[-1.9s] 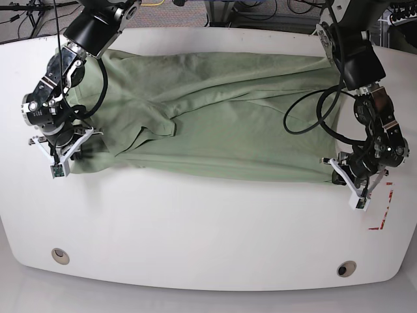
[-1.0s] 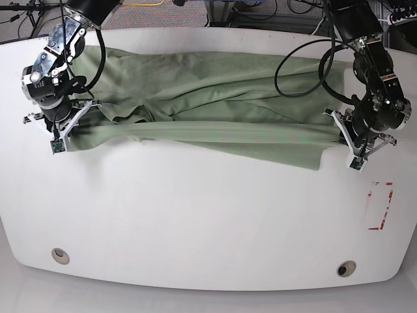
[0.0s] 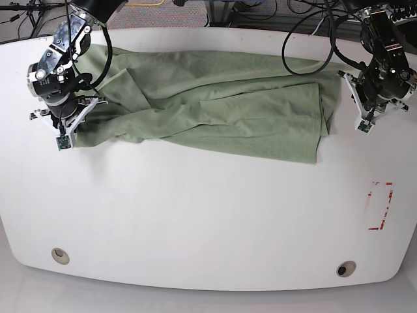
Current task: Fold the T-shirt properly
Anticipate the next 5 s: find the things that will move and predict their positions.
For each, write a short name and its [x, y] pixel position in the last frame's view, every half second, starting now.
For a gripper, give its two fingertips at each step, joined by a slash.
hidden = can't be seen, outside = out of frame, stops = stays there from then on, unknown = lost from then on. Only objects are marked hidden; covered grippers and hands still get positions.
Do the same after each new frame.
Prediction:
robot's left gripper: [359, 107]/[356, 106] [370, 150]/[348, 141] [359, 154]/[339, 147] [335, 159]/[315, 156] [320, 155]/[301, 150] [315, 148]/[307, 145] [323, 154]/[317, 151] [325, 150]/[319, 147] [331, 157]/[311, 149] [322, 147]/[304, 139] [320, 147]/[307, 141]
robot's right gripper: [78, 132]/[77, 132] [91, 123]/[71, 126] [90, 109]/[62, 113] [88, 120]/[60, 124] [89, 123]/[61, 126] [89, 123]/[61, 126] [88, 127]/[60, 130] stops

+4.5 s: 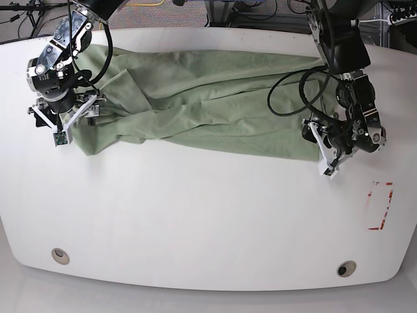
robot's left gripper: [322, 147]/[304, 139] [320, 147]/[307, 141] [318, 144]/[308, 140] [319, 144]/[308, 139] [304, 145]/[300, 142] [309, 146]/[302, 142] [323, 154]/[307, 145] [316, 150]/[300, 142] [310, 145]/[305, 143] [311, 148]/[308, 147] [316, 150]/[313, 149]

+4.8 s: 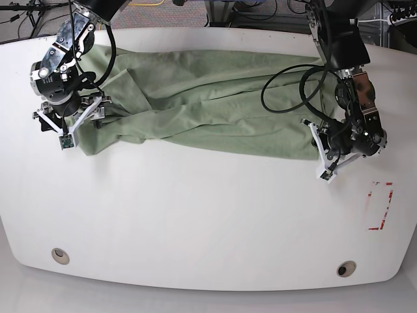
green T-shirt: [203, 101] [203, 101] [203, 101] [203, 101] [204, 100] [205, 99] [204, 99] [202, 98] [202, 95] [203, 92] [204, 87]
robot's left gripper: [316, 149]/[313, 148] [330, 153]/[316, 147] [325, 156]/[306, 151] [309, 155]/[302, 153] [309, 150]/[307, 149] [315, 145]/[313, 144] [315, 145]/[313, 144] [320, 145]/[318, 144] [325, 143]/[322, 143] stops
robot's right gripper: [96, 130]/[68, 134] [96, 132]/[68, 136] [95, 132]/[67, 136] [94, 133]/[65, 137] [80, 147]/[51, 149] [89, 156]/[63, 156] [101, 157]/[82, 156] [82, 160]/[81, 160] [67, 148]/[65, 148] [75, 121]/[73, 121] [80, 98]/[79, 98]

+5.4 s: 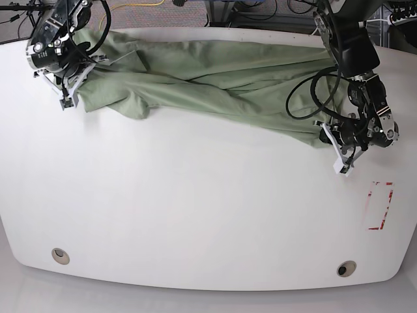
green T-shirt: [204, 83] [205, 81] [205, 80] [205, 80] [205, 80] [205, 80] [205, 77] [205, 75] [207, 91] [208, 108] [205, 119]
robot's left gripper: [325, 143]/[323, 142] [341, 145]/[327, 140] [339, 148]/[321, 142] [333, 108]/[316, 99] [326, 102]/[309, 92] [324, 98]/[321, 96] [335, 93]/[331, 91] [335, 95]/[332, 93] [335, 95]/[332, 93] [334, 100]/[330, 98] [332, 113]/[322, 109]
robot's right gripper: [82, 81]/[81, 81] [85, 81]/[83, 81] [85, 81]/[84, 81] [85, 81]/[84, 82] [89, 83]/[88, 84] [89, 83]/[87, 83] [82, 69]/[81, 69] [93, 64]/[84, 65] [101, 92]/[86, 92] [102, 127]/[88, 126] [88, 127]/[72, 128]

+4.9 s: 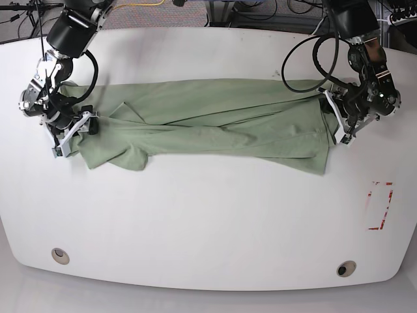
green T-shirt: [206, 121] [203, 110] [202, 109] [202, 109] [200, 110] [196, 112] stops
robot's left gripper: [332, 112]/[322, 108] [335, 110]/[325, 106] [337, 120]/[326, 115] [337, 115]/[326, 110] [340, 113]/[330, 108] [340, 114]/[329, 109] [340, 114]/[329, 109] [340, 114]/[329, 109] [335, 113]/[324, 108] stops
robot's right gripper: [93, 132]/[78, 132] [75, 141]/[58, 143] [112, 151]/[95, 155] [149, 150]/[132, 156] [147, 153]/[140, 156] [131, 162]/[130, 163] [130, 130]/[129, 131] [141, 96]/[140, 96] [131, 109]/[102, 117] [121, 132]/[93, 137] [104, 134]/[104, 134]

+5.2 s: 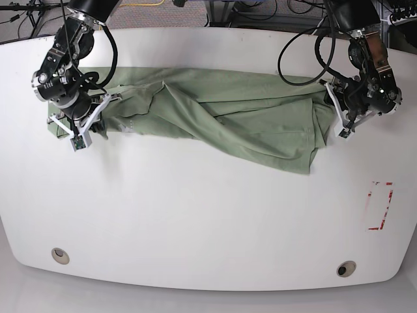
green T-shirt: [194, 110] [194, 110] [194, 110] [194, 110] [194, 110] [195, 111] [197, 115] [200, 118] stops
robot's left gripper: [336, 110]/[326, 105] [336, 110]/[325, 105] [336, 110]/[326, 105] [335, 110]/[324, 105] [327, 110]/[317, 105] [323, 115]/[313, 110] [330, 109]/[320, 105] [340, 101]/[329, 98] [348, 127]/[327, 123] [336, 129]/[318, 128] [308, 127]/[302, 126]
robot's right gripper: [101, 130]/[100, 131] [86, 100]/[85, 100] [94, 87]/[77, 89] [88, 87]/[69, 86] [98, 100]/[93, 100] [93, 99]/[91, 99] [97, 111]/[95, 111] [103, 113]/[100, 113] [106, 110]/[103, 110] stops

